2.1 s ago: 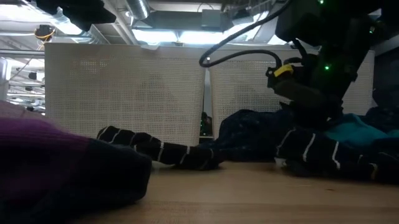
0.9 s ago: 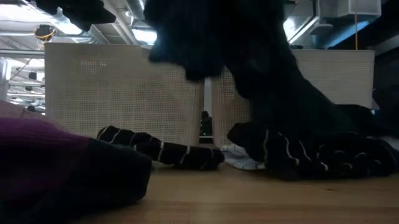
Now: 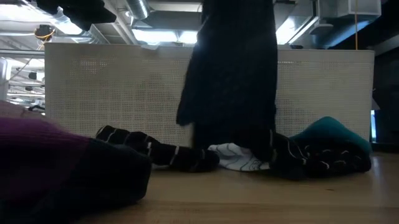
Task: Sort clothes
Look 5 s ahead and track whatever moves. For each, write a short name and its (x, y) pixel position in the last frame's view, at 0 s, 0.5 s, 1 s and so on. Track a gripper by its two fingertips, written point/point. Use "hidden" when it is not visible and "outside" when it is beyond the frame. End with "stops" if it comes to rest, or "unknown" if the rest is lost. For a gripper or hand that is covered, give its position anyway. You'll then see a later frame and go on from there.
navy dotted garment: (229, 72) (200, 61) (194, 69) (194, 82) (193, 90) (193, 90) (193, 90) (193, 90) (190, 90) (186, 89) (182, 84)
robot's right gripper: outside outside outside (158, 28)/(159, 29) (161, 26)/(174, 26) outside (255, 66)/(261, 57) (229, 98)/(239, 92) (195, 90)/(207, 89) (179, 84)/(193, 86) (179, 71)/(179, 71)

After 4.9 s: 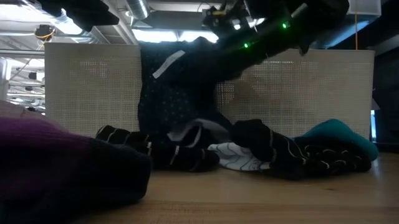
navy dotted garment: (183, 88) (178, 67) (172, 47) (169, 33) (171, 51) (173, 63) stops
robot's right gripper: (183, 80)/(184, 80) (165, 21)/(165, 21) outside outside (160, 3)/(161, 3) (167, 53)/(169, 53) (171, 37)/(180, 41) outside (246, 18)/(240, 25) (259, 59)/(246, 67) (244, 57)/(236, 78)

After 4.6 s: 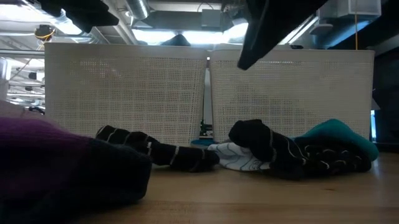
black striped sock: (302, 152) (302, 153) (302, 155) (302, 156) (289, 110) (260, 29) (261, 14) (262, 44) hidden hidden hidden
robot's right gripper: (249, 59)/(238, 69) (251, 60)/(240, 80) (265, 120)/(250, 123) (263, 143)/(260, 142) (244, 73)/(243, 73) outside outside (260, 27)/(260, 27) (254, 54)/(262, 53) (243, 23)/(252, 27) (216, 16)/(217, 21)

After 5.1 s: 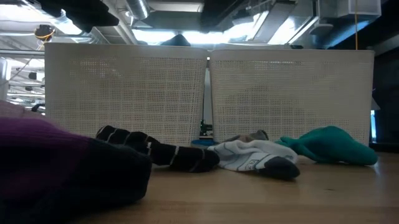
black striped sock: (157, 151) (157, 151) (156, 151) (170, 129) (215, 62) (251, 9) hidden hidden hidden hidden hidden
white sock with gray toe: (254, 159) (254, 159) (254, 159) (261, 157) (270, 155) stops
robot's right gripper: (201, 28)/(203, 33) (120, 120)/(133, 115) (126, 164)/(139, 152) (142, 160)/(143, 159) (195, 51)/(195, 51) outside (269, 43)/(270, 43) (268, 77)/(272, 76) (259, 42)/(269, 49) (263, 11)/(266, 26) (285, 7)/(275, 36)

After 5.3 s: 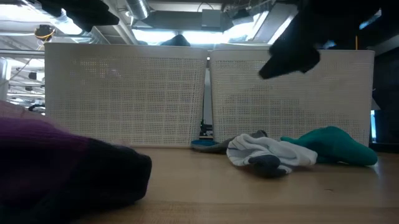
white sock with gray toe: (270, 155) (270, 155) (249, 156) (247, 152) (241, 85) (254, 15) (292, 22) hidden hidden hidden hidden
teal sock: (329, 147) (329, 147) (317, 150) stops
robot's right gripper: (270, 55)/(261, 74) (253, 134)/(249, 132) (236, 173)/(237, 165) (235, 168)/(235, 167) (220, 105)/(220, 105) (244, 4)/(244, 4) (280, 30)/(281, 30) (299, 74)/(300, 74) (298, 85)/(306, 84) (270, 49)/(282, 54) (247, 14)/(253, 25)

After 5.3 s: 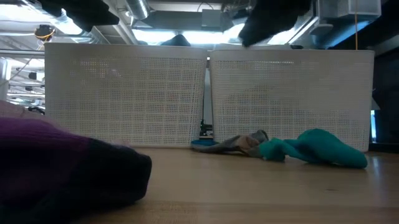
gray sock with blue toe: (233, 144) (233, 144) (230, 146) (205, 128) (176, 106) (171, 102) (173, 102) (171, 102) (165, 97) (148, 63) (132, 29)
robot's left gripper: (118, 21)/(109, 11) (118, 20)/(109, 11) (118, 20)/(109, 11) (119, 25)/(110, 16) (137, 32)/(124, 29) (158, 40)/(147, 40) (176, 84)/(171, 86) (174, 90)/(172, 91) (172, 86)/(172, 86) (158, 11)/(158, 11) outside
robot's right gripper: (239, 37)/(243, 44) (233, 126)/(241, 119) (236, 155)/(242, 149) (214, 138)/(215, 137) (188, 86)/(189, 86) (188, 85)/(189, 85) (188, 85)/(188, 85) (185, 84)/(186, 84) (173, 79)/(180, 81) (251, 78)/(255, 75) (247, 75)/(252, 72)

